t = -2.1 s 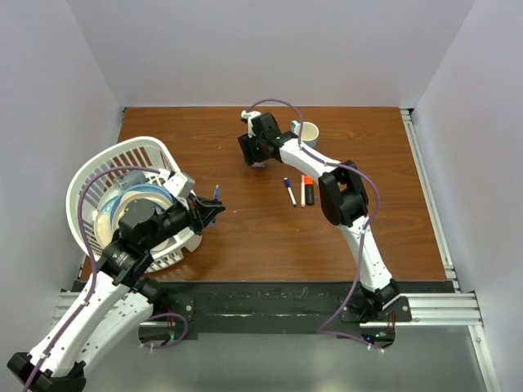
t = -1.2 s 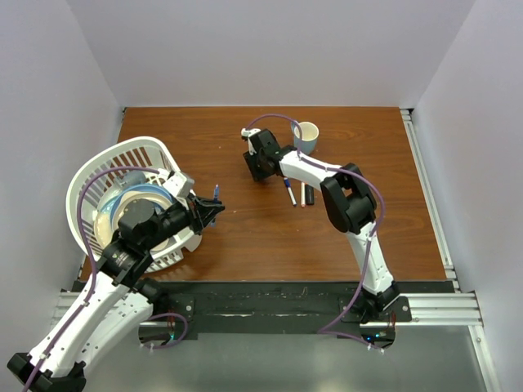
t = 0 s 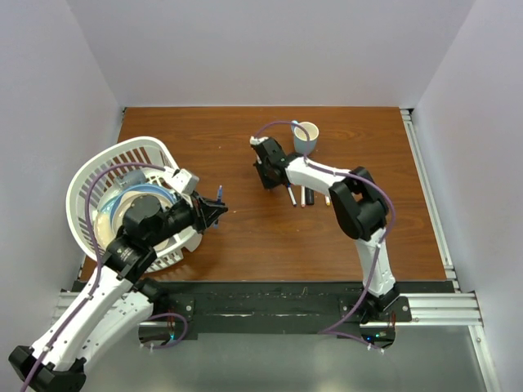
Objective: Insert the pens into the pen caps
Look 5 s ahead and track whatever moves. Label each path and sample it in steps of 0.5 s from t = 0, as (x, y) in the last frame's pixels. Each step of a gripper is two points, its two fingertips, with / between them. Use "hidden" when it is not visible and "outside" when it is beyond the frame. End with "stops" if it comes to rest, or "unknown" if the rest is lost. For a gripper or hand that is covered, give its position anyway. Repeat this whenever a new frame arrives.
blue pen: (218, 207) (231, 209) (243, 211) (252, 210) (255, 207) (255, 208) (255, 208) (255, 211) (255, 216) stops
clear pen cap: hidden hidden (275, 178) (268, 177) (259, 175) (257, 174) (256, 174) (257, 181) (258, 188) stops
robot's left gripper: (226, 206)/(226, 206) (242, 215)/(242, 215) (248, 214)/(248, 214) (262, 209)/(262, 209) (264, 207)/(264, 207) (264, 209)/(264, 209) (264, 209)/(264, 209) (264, 210)/(264, 210) (263, 216)/(263, 216) stops
robot's right gripper: (268, 185)/(268, 185) (275, 207)/(275, 207) (275, 186)/(275, 186) (270, 179)/(270, 179) (259, 178)/(260, 178) (258, 174)/(258, 174) (257, 176)/(257, 176) (256, 184)/(256, 184) (257, 193)/(257, 193) (259, 198)/(259, 197) (257, 200)/(258, 199)

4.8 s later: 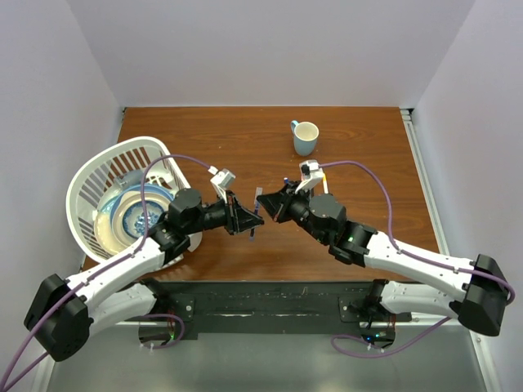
blue pen: (254, 220) (251, 207) (249, 212) (249, 213) (249, 215) (252, 208) (252, 204) (248, 203) (242, 206) (265, 181) (268, 199)
clear pen cap: (258, 194) (253, 180) (253, 186) (253, 189) (253, 190) (257, 186) (258, 182) (250, 181) hidden (264, 160) (263, 179)
robot's left gripper: (262, 218)/(262, 218) (259, 208)/(259, 208) (259, 213)/(259, 213) (258, 215)/(259, 215) (259, 215)/(259, 216) (261, 213)/(261, 213) (258, 201)/(258, 201) (257, 204)/(257, 204) (250, 201)/(251, 207) (232, 187)/(245, 212) (207, 185)/(228, 203)
robot's right gripper: (257, 199)/(257, 199) (250, 206)/(260, 203) (251, 182)/(264, 178) (248, 184)/(249, 184) (247, 188)/(248, 188) (252, 190)/(253, 190) (251, 179)/(252, 179) (241, 183)/(242, 182) (234, 183)/(235, 182) (259, 151)/(260, 151) (263, 180)/(264, 180)

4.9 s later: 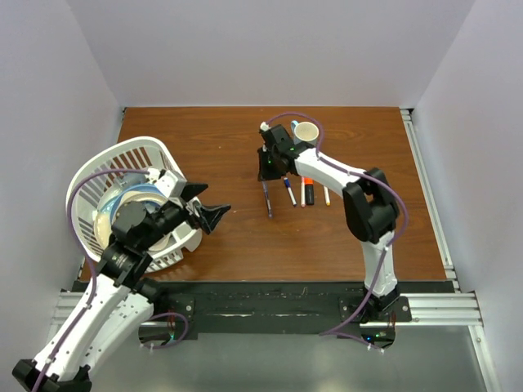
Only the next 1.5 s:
robot's right gripper: (261, 178)/(263, 178) (263, 178)/(272, 177) (266, 168)/(292, 164) (304, 183)/(330, 178)

